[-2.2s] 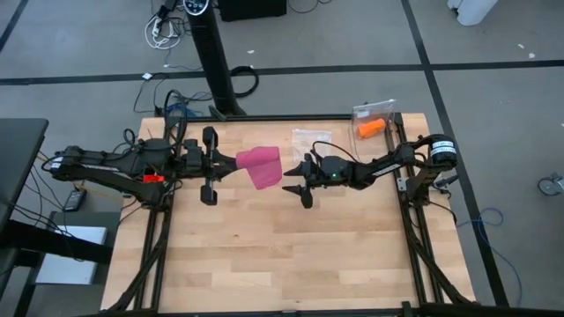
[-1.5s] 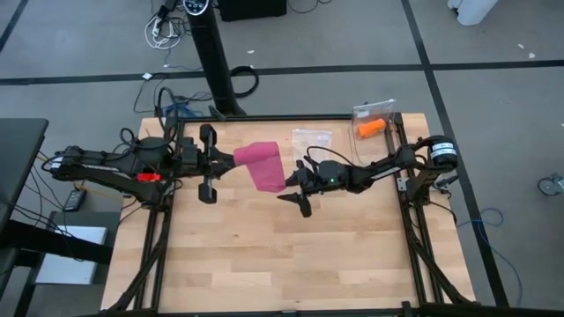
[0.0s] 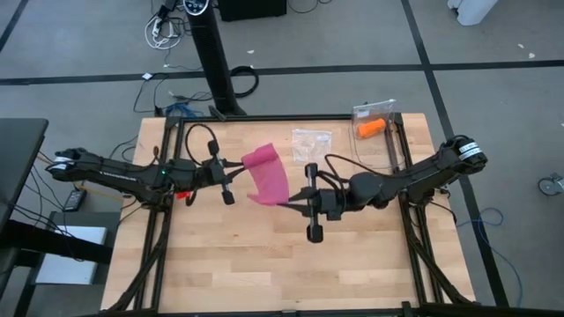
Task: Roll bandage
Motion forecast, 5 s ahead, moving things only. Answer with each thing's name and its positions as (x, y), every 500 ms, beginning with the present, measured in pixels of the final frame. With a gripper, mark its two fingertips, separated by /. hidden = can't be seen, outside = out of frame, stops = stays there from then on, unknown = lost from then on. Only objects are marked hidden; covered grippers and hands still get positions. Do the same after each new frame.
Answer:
pink bandage: (267, 174) (271, 169) (275, 165) (279, 166) (282, 178) (284, 195) (278, 185) (272, 178) (274, 171) (278, 172) (283, 182)
robot's left gripper: (249, 164)/(250, 165) (261, 174)/(262, 175) (267, 183)/(267, 184) (275, 198)/(275, 199) (275, 205)/(274, 206) (271, 201)/(271, 202) (256, 186)/(256, 188) (256, 183)/(256, 185) (254, 167)/(255, 169) (258, 158)/(259, 160) (273, 180)/(273, 182)
robot's right gripper: (278, 203)/(278, 203) (274, 168)/(274, 168) (276, 151)/(276, 151) (271, 131)/(271, 131) (269, 136)/(273, 128) (284, 140)/(290, 126) (298, 182)/(297, 168) (285, 188)/(283, 171) (279, 198)/(279, 198) (283, 211)/(283, 211) (280, 203)/(280, 203)

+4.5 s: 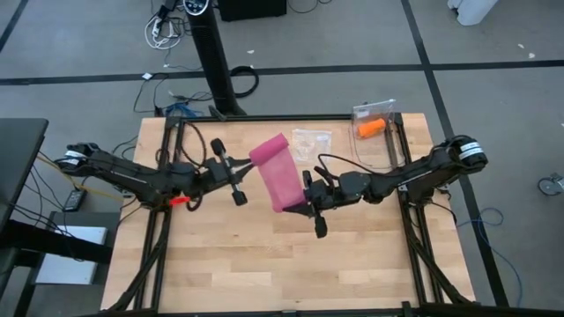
pink bandage: (278, 172) (283, 182) (283, 188) (281, 192) (282, 197) (284, 198) (281, 190) (279, 182) (278, 177) (277, 172) (279, 170)
robot's left gripper: (258, 158)/(259, 160) (273, 180)/(273, 182) (271, 199)/(272, 200) (271, 205)/(271, 206) (271, 207)/(272, 209) (265, 202)/(265, 203) (264, 191)/(264, 192) (265, 188)/(265, 189) (265, 184)/(265, 185) (262, 179)/(262, 180) (268, 176)/(268, 178)
robot's right gripper: (283, 211)/(283, 211) (280, 203)/(280, 203) (277, 192)/(277, 192) (276, 186)/(277, 178) (276, 189)/(277, 175) (306, 174)/(307, 160) (293, 186)/(293, 172) (289, 185)/(288, 172) (278, 180)/(277, 172) (278, 183)/(278, 183) (278, 185)/(278, 184)

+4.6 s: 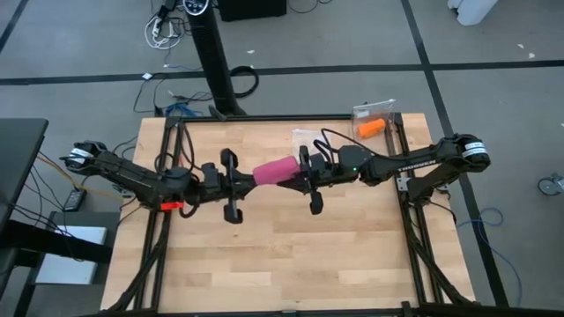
pink bandage: (277, 170) (279, 170) (279, 171) (278, 174) (274, 180) (269, 182) (268, 175) (266, 165) (264, 156) (267, 159) (270, 162)
robot's left gripper: (262, 176)/(263, 178) (269, 177)/(269, 178) (270, 183)/(270, 184) (270, 188)/(271, 189) (267, 191)/(267, 192) (261, 189)/(261, 190) (259, 183)/(259, 183) (252, 168)/(252, 169) (252, 165)/(252, 165) (254, 164)/(254, 165) (259, 166)/(259, 167)
robot's right gripper: (278, 185)/(278, 184) (278, 184)/(278, 183) (278, 184)/(277, 176) (276, 187)/(277, 179) (274, 194)/(275, 186) (279, 199)/(280, 190) (285, 194)/(287, 181) (282, 183)/(285, 173) (269, 166)/(270, 163) (267, 165)/(268, 165) (271, 176)/(271, 176)

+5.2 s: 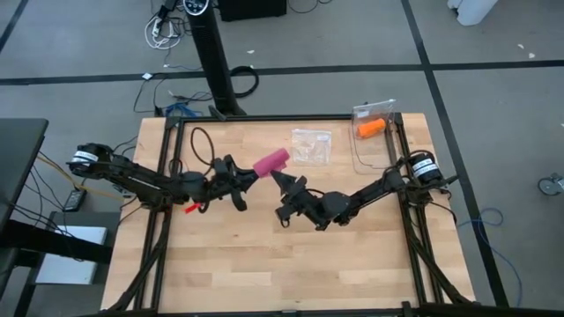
pink bandage: (271, 163) (273, 168) (272, 174) (271, 180) (270, 184) (272, 186) (276, 189) (281, 192) (286, 196) stops
robot's left gripper: (262, 171)/(262, 172) (264, 179)/(265, 180) (264, 187)/(264, 188) (261, 192)/(261, 193) (259, 193)/(259, 194) (263, 195)/(263, 196) (265, 190)/(265, 192) (260, 189)/(261, 197) (278, 190)/(278, 193) (285, 197)/(285, 198) (284, 198)/(284, 198)
robot's right gripper: (271, 172)/(271, 172) (269, 170)/(269, 168) (270, 177)/(270, 174) (270, 185)/(270, 180) (271, 188)/(272, 179) (271, 190)/(272, 177) (271, 187)/(272, 183) (288, 199)/(287, 195) (288, 201)/(287, 196) (290, 201)/(289, 193) (294, 211)/(290, 197)

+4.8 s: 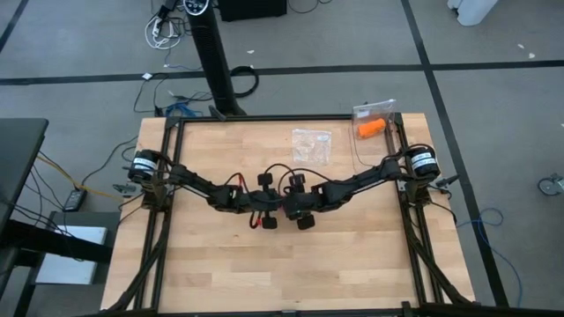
clear plastic container: (374, 137) (374, 137) (374, 137) (374, 137) (374, 137) (374, 137) (374, 137) (373, 137) (372, 139) (370, 148) (368, 150)
orange bandage roll: (371, 128) (371, 128) (371, 128) (371, 128) (371, 128) (371, 128) (371, 128) (371, 128) (371, 131) (375, 143) (373, 142)
robot's left gripper: (285, 198)/(285, 198) (284, 198)/(284, 198) (284, 198)/(284, 199) (285, 198)/(285, 198) (285, 200)/(285, 200) (285, 199)/(285, 200) (283, 193)/(283, 194) (274, 185)/(274, 187) (269, 183)/(269, 184) (270, 182)/(269, 183) (269, 176)/(269, 177)
robot's right gripper: (290, 206)/(288, 196) (299, 203)/(298, 192) (291, 201)/(291, 201) (294, 208)/(294, 208) (291, 193)/(291, 193) (292, 191)/(292, 191) (293, 181)/(294, 175) (321, 146)/(325, 143) (320, 143)/(330, 141) (320, 143)/(329, 141) (313, 141)/(321, 138)

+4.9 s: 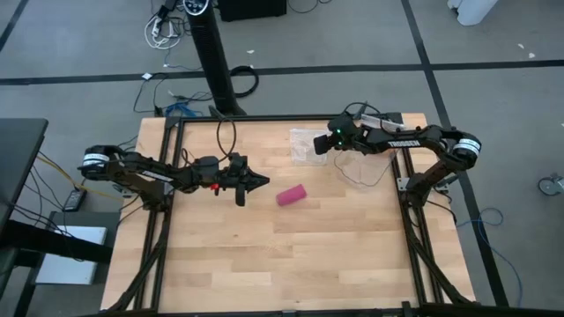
clear plastic wrapper: (308, 146) (308, 145) (307, 144) (307, 144) (307, 144) (307, 144) (306, 144) (298, 143) (288, 142) (285, 144) (284, 144)
robot's left gripper: (269, 180)/(269, 181) (268, 170)/(268, 171) stops
robot's right gripper: (318, 142)/(327, 139) (303, 131)/(311, 125) (316, 145)/(322, 139) (331, 162)/(331, 161) (324, 151)/(326, 148) (314, 146)/(323, 143) (316, 142)/(327, 141) (311, 145)/(319, 144) (306, 140)/(307, 140) (302, 144)/(308, 143) (302, 141)/(310, 141)

